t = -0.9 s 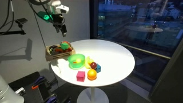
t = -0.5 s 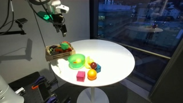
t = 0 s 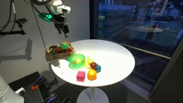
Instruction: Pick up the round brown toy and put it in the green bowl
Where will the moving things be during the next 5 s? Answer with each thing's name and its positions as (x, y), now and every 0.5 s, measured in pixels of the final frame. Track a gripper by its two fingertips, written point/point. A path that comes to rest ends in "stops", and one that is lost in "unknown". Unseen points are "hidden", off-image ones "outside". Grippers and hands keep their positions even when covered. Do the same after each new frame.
gripper: (66, 38)/(61, 34) (74, 37)/(68, 35) (83, 40)/(77, 37) (89, 46)/(83, 42) (94, 53)/(88, 50) (98, 57)/(91, 54) (98, 58)/(92, 54) (98, 60)/(91, 56) (97, 64)/(90, 60) (97, 67)/(91, 63) (96, 65)/(92, 63)

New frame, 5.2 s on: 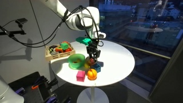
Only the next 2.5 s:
round brown toy: (93, 61) (86, 57) (80, 57) (76, 61) stops
gripper: (95, 62)/(91, 60) (89, 58)/(85, 56) (83, 57)/(79, 55) (83, 53)/(77, 51) (81, 50)/(74, 48) (78, 49)/(70, 46)

